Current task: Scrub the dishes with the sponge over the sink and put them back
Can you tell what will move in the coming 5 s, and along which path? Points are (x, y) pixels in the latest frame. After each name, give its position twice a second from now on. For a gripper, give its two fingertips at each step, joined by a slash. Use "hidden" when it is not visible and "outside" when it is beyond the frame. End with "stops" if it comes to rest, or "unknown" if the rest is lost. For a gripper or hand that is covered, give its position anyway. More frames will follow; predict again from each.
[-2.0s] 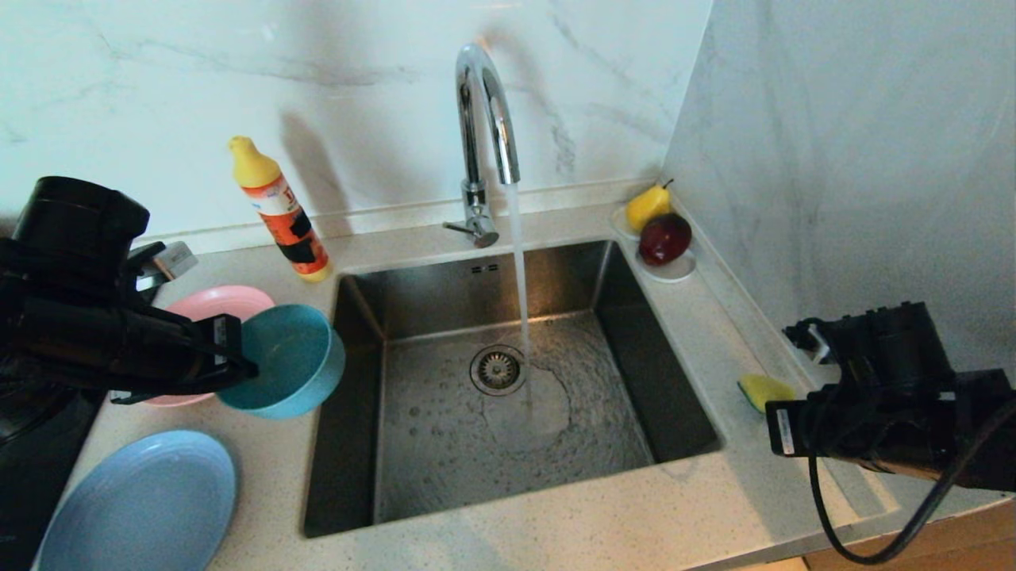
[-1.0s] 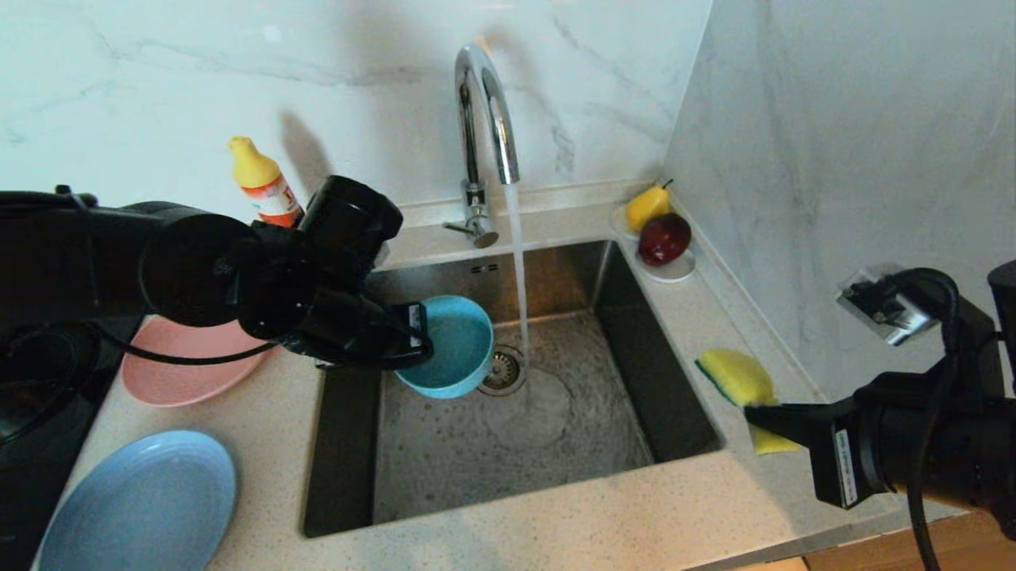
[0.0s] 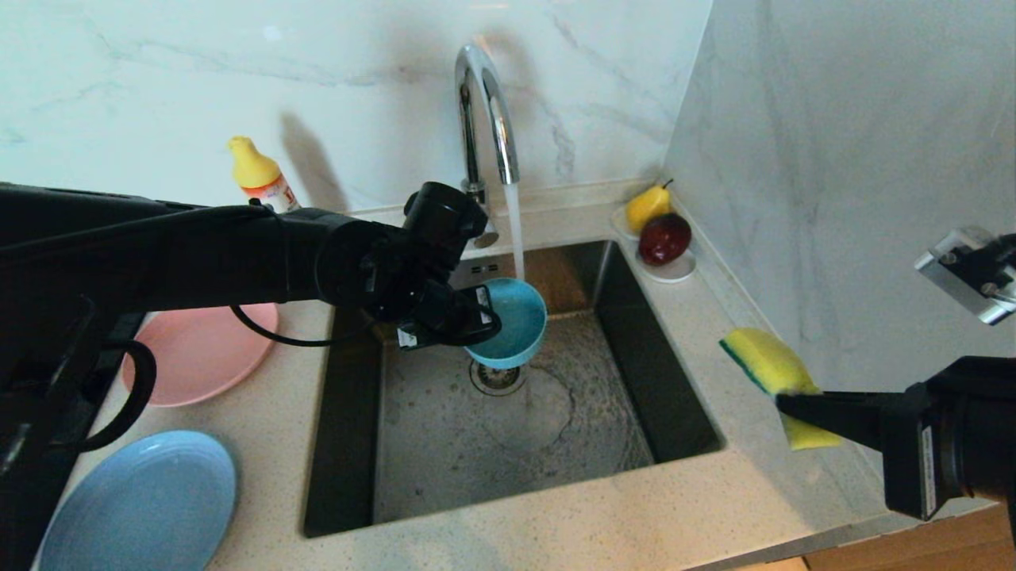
teal bowl: (503, 324) (513, 309) (514, 305) (512, 305) (510, 305) (501, 306) (465, 273) (444, 215) (427, 187) (412, 168) (399, 165)
yellow and green sponge: (781, 387) (786, 390) (792, 392) (796, 389) (799, 387) (800, 391) (784, 403) (747, 433) (730, 461) (719, 484) (717, 493)
robot's left gripper: (463, 330)/(465, 329) (473, 316)/(475, 315) (476, 312)/(478, 312) (476, 312)/(478, 311) (472, 311)/(474, 311) (462, 313)/(464, 313) (420, 278)/(422, 278) (398, 215)/(401, 215) (383, 172)/(386, 172) (362, 148)/(365, 148) (346, 139)/(349, 139)
robot's right gripper: (778, 405)/(779, 405) (783, 408)/(785, 408) (789, 410)/(791, 410) (796, 409)/(797, 408) (797, 407)/(798, 406) (797, 409)/(798, 408) (780, 423)/(782, 422) (744, 451)/(745, 450) (717, 486)/(718, 485) (710, 511)/(712, 509) (702, 516)/(704, 514)

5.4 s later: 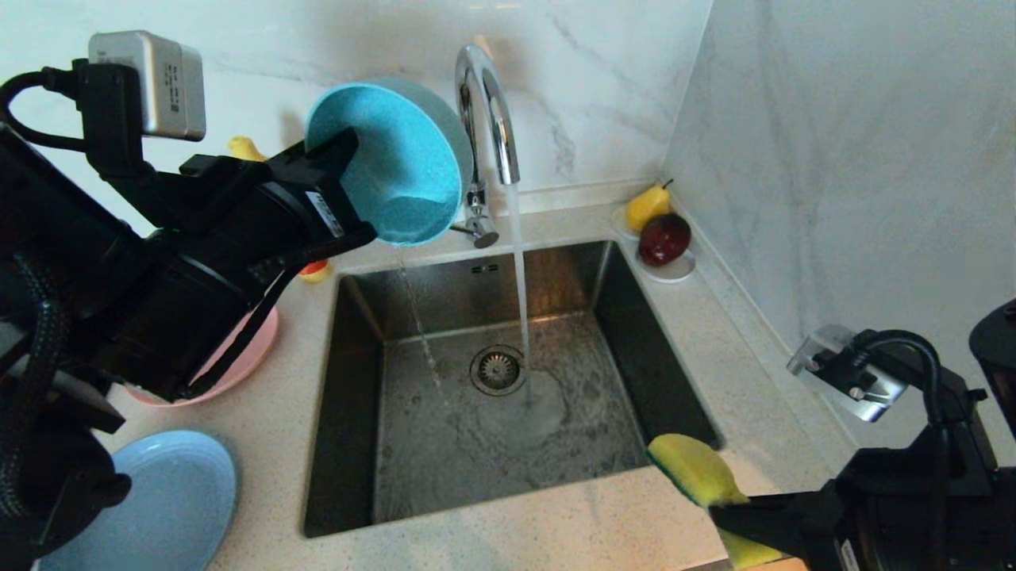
teal bowl: (389, 162) (386, 273) (389, 369) (438, 362) (473, 356) (481, 355) (479, 356) (481, 360) (484, 367) (488, 365) (488, 357)
yellow and green sponge: (716, 501) (697, 470) (670, 444) (588, 456) (523, 453) (507, 420) (516, 389) (514, 365) (507, 341) (517, 339) (535, 349)
robot's left gripper: (343, 137)/(346, 137) (337, 220)/(340, 221) (360, 330)/(363, 331) (416, 320)/(419, 321) (432, 309)/(435, 310) (440, 319)/(443, 320) stops
robot's right gripper: (712, 521)/(713, 519) (711, 492)/(713, 491) (665, 468)/(666, 467) (579, 491)/(581, 489) (505, 480)/(507, 478) (503, 439)/(505, 439) (511, 398)/(513, 398) (503, 385)/(505, 385) (490, 353)/(492, 353) (509, 347)/(511, 347) (547, 364)/(548, 365)

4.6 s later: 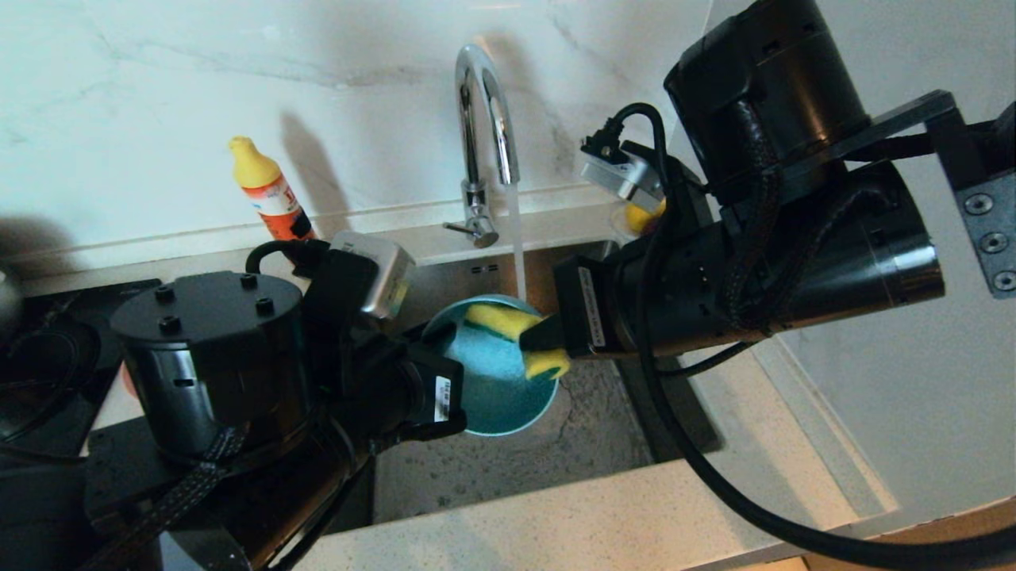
teal bowl: (489, 365) (488, 356) (487, 338) (486, 318) (486, 309) (486, 308) (485, 312) (483, 323) stops
yellow and green sponge: (519, 339) (539, 351) (527, 358) (508, 363) (497, 364) (522, 332) (533, 302) (517, 294) (500, 323) (512, 324) (536, 310)
robot's left gripper: (443, 327)/(446, 328) (443, 319)/(445, 319) (436, 297)/(439, 298) (438, 272)/(441, 273) (437, 278)/(440, 278) (435, 274)/(438, 275) (434, 281)/(438, 282) (431, 294)/(434, 295) (430, 291)/(433, 292) stops
robot's right gripper: (519, 349)/(520, 349) (549, 368)/(551, 368) (520, 390)/(522, 390) (500, 391)/(502, 391) (479, 383)/(481, 383) (523, 345)/(525, 345) (535, 308)/(537, 309) (517, 291)/(519, 292) (488, 334)/(490, 335) (496, 383)/(498, 383) (539, 344)/(541, 345)

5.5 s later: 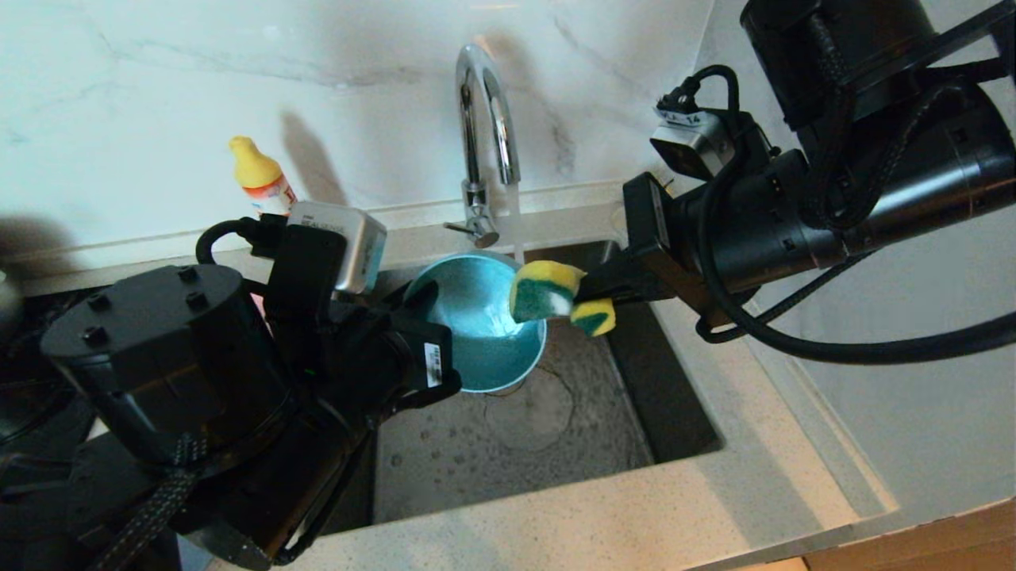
teal bowl: (473, 324) (469, 333) (462, 362) (465, 370) (483, 335) (496, 315) (494, 306) (497, 304) (498, 306) (497, 309) (468, 307)
yellow and green sponge: (560, 297) (610, 259) (664, 253) (695, 277) (719, 288) (728, 302) (728, 307) (726, 314) (729, 320) (734, 322) (727, 337)
robot's left gripper: (424, 287)/(427, 287) (422, 290)/(425, 291) (415, 337)/(417, 337) (418, 368)/(421, 368) (441, 342)/(443, 341) (462, 324)/(464, 323) (458, 318)/(460, 317) (459, 317)/(461, 316) (462, 321)/(464, 320) (463, 322)/(464, 321) (429, 321)/(431, 320)
robot's right gripper: (565, 300)/(567, 301) (597, 267)/(599, 269) (657, 265)/(659, 267) (685, 285)/(687, 286) (710, 299)/(712, 300) (720, 319)/(721, 320) (718, 321)/(719, 323) (717, 326)/(718, 327) (721, 335)/(722, 336) (724, 339)/(725, 340) (717, 352)/(719, 353)

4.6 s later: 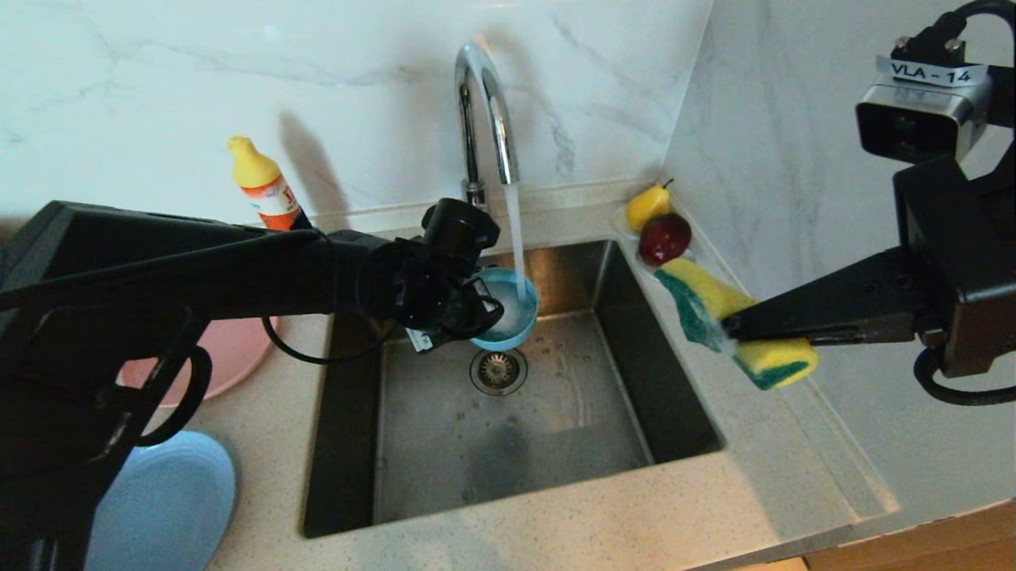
teal bowl: (497, 309) (460, 303) (415, 235) (386, 149) (368, 108) (346, 103) (338, 143) (271, 187) (155, 240) (39, 293) (0, 344)
yellow and green sponge: (735, 322) (725, 340) (718, 350) (717, 351) (717, 350) (714, 352) (727, 355) (737, 363) (735, 373) (733, 382) (732, 389)
robot's left gripper: (459, 323)/(461, 322) (417, 313)/(419, 312) (368, 237)/(371, 236) (341, 142)/(344, 142) (324, 89)/(327, 89) (288, 62)/(292, 63) (300, 132)/(304, 132) (209, 200)/(212, 199) (61, 263)/(65, 262) outside outside
robot's right gripper: (725, 338)/(726, 339) (715, 356)/(716, 357) (709, 365)/(711, 366) (707, 367)/(708, 368) (709, 367)/(711, 368) (703, 371)/(704, 372) (718, 367)/(720, 368) (734, 382)/(735, 383) (731, 387)/(732, 388) (726, 400)/(727, 400) (725, 407)/(727, 407)

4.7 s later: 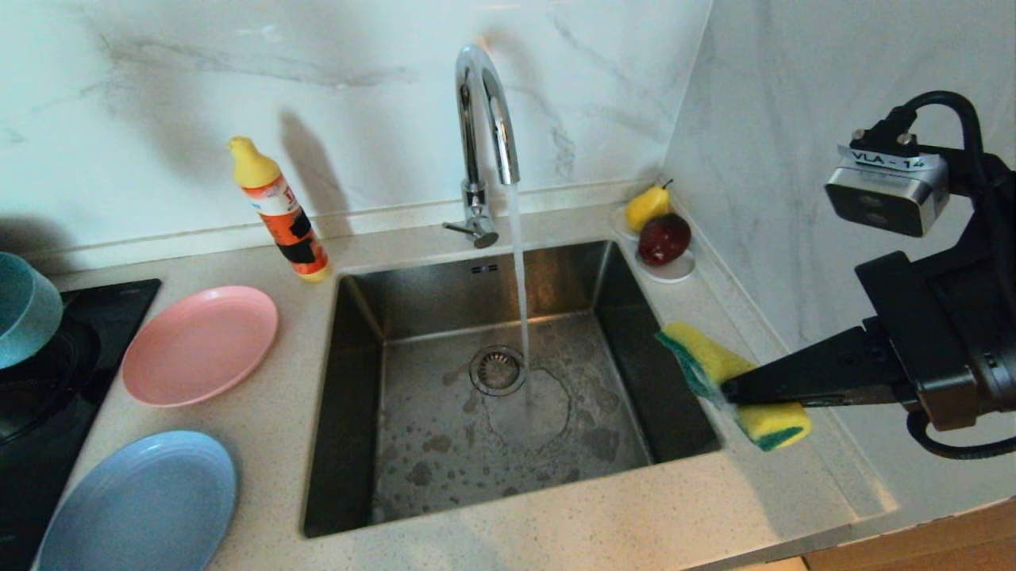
teal bowl: (0, 311) (0, 360) (0, 409) hidden (0, 435) stops
yellow and green sponge: (732, 385) (732, 390) (732, 395) (733, 397) (731, 399) (736, 403) (742, 405) (737, 407) (732, 410) stops
robot's left gripper: outside outside outside outside outside outside outside (23, 336)/(36, 330) (66, 384)/(125, 357) (83, 403)/(155, 367) (105, 405)/(175, 361)
robot's right gripper: (726, 403)/(727, 404) (725, 408)/(726, 408) (726, 413)/(727, 413) (726, 415)/(728, 415) (725, 418)/(726, 418) (730, 421)/(731, 422) (738, 425)/(739, 426) (731, 426)/(733, 427) (726, 429)/(728, 430) stops

